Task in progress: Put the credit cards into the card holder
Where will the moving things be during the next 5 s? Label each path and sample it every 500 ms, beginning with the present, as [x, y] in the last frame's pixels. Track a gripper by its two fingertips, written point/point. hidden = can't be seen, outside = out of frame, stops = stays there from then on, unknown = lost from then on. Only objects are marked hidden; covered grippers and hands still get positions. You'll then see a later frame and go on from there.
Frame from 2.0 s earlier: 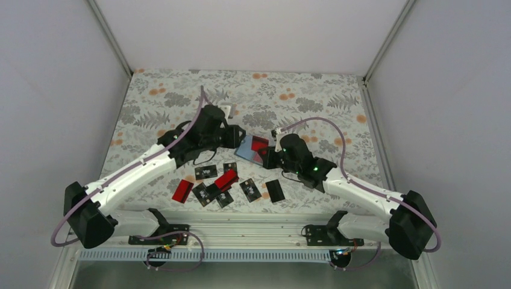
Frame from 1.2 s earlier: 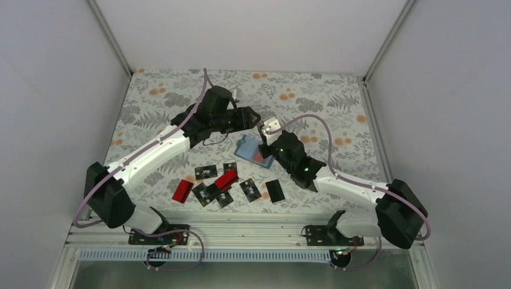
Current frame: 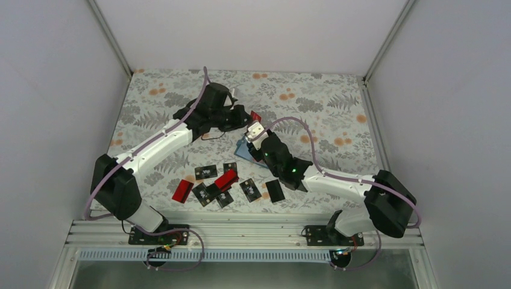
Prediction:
red VIP credit card: [255, 120] [244, 117] [244, 114] [248, 114] [248, 112] [254, 126] [259, 141] [265, 155] stops
robot's left gripper: [251, 119]/[251, 119] [241, 113]/[242, 113] [240, 110]/[240, 110] [244, 110]/[244, 110] [243, 108]/[243, 108] [237, 115]/[241, 116] [227, 127]/[233, 128] [234, 138]/[245, 142] [235, 137]/[248, 143] [236, 140]/[236, 141] [230, 141]/[237, 143]
robot's right gripper: [249, 134]/[259, 127] [246, 135]/[262, 125] [253, 126]/[258, 122] [253, 122]/[254, 119] [252, 116]/[252, 116] [257, 120]/[257, 120] [266, 150]/[266, 150] [268, 158]/[269, 159] stops

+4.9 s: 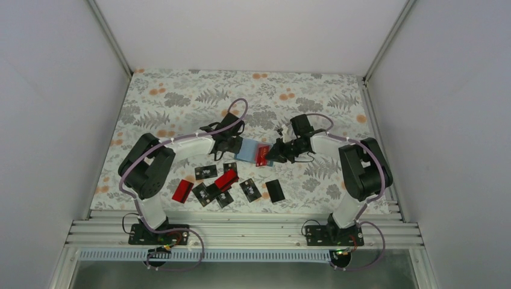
red VIP credit card: [263, 156] [260, 153] [258, 154] [257, 154] [255, 153] [254, 150] [253, 149] [251, 151] [248, 152] stops
robot's left gripper: [231, 142]/[236, 143] [230, 143]/[240, 145] [233, 143]/[241, 145] [237, 144]/[243, 145] [238, 145]/[242, 146] [238, 146]/[242, 147] [239, 146]/[242, 147] [239, 146]/[242, 147] [240, 147]/[242, 147] [237, 151]/[240, 152] [233, 152]/[240, 152]
robot's right gripper: [266, 158]/[266, 158] [263, 154]/[264, 155] [261, 156]/[262, 156] [260, 156]/[260, 156] [258, 155]/[259, 155] [257, 149]/[257, 150] [256, 151]/[257, 151] [254, 152]/[254, 152] [251, 154]/[252, 154] [249, 157]/[250, 158] [248, 156]/[251, 159]

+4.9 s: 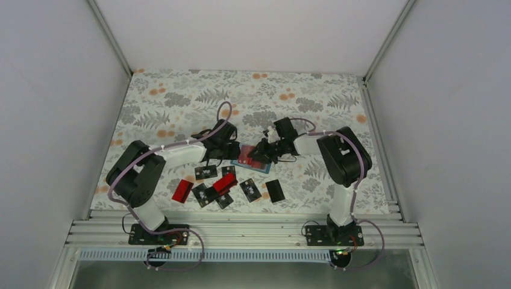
robot's left gripper: [233, 152]/[240, 152] [224, 158]/[233, 159] [226, 159]/[230, 159] [229, 159]/[232, 159] [229, 159]/[232, 159] [225, 160]/[229, 160] [222, 153]/[230, 154] [233, 149]/[243, 152] [231, 153]/[236, 155] stops
robot's right gripper: [248, 156]/[251, 159] [245, 155]/[253, 159] [243, 155]/[251, 160] [238, 156]/[249, 160] [233, 156]/[248, 161] [231, 155]/[250, 159] [241, 145]/[261, 147] [263, 153]/[282, 158] [261, 154]/[278, 159] [258, 157]/[273, 162] [256, 157]/[270, 162]

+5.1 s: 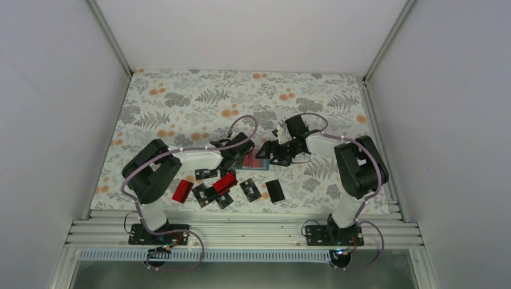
blue card holder: [251, 158] [248, 158] [246, 159] [243, 159] [240, 161] [236, 163] [236, 162] [241, 157] [245, 154] stops
robot's left gripper: [232, 155]/[233, 155] [233, 155]/[234, 155] [233, 155]/[234, 156] [234, 155]/[235, 155] [226, 159]/[227, 159] [220, 162]/[221, 162] [219, 160]/[220, 160] [224, 154]/[225, 154] [229, 151]/[230, 151] [230, 150]/[231, 150] [234, 147]/[235, 147]
robot's right gripper: [256, 157]/[269, 162] [255, 154]/[267, 160] [250, 149]/[260, 155] [240, 149]/[250, 154] [232, 151]/[241, 156] [225, 156]/[232, 160] [225, 154]/[227, 155] [232, 158]/[234, 159] [242, 153]/[243, 153] [252, 149]/[253, 150] [250, 151]/[252, 151]

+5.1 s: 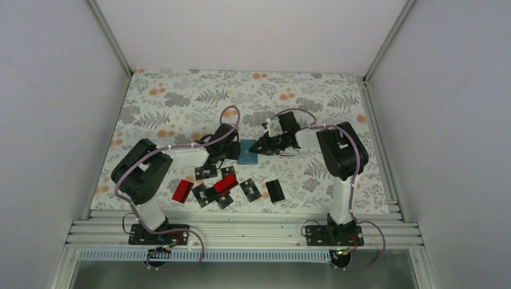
robot's left gripper: [235, 147]/[236, 147] [238, 148]/[240, 148] [243, 144]/[250, 145] [243, 134]/[245, 135] [245, 142]/[247, 142] stops
robot's right gripper: [250, 151]/[252, 151] [249, 150]/[251, 151] [249, 150]/[250, 150] [249, 150]/[250, 150] [248, 149]/[250, 150] [246, 148]/[249, 149] [242, 147]/[245, 148] [241, 143]/[246, 144] [240, 146]/[243, 147] stops

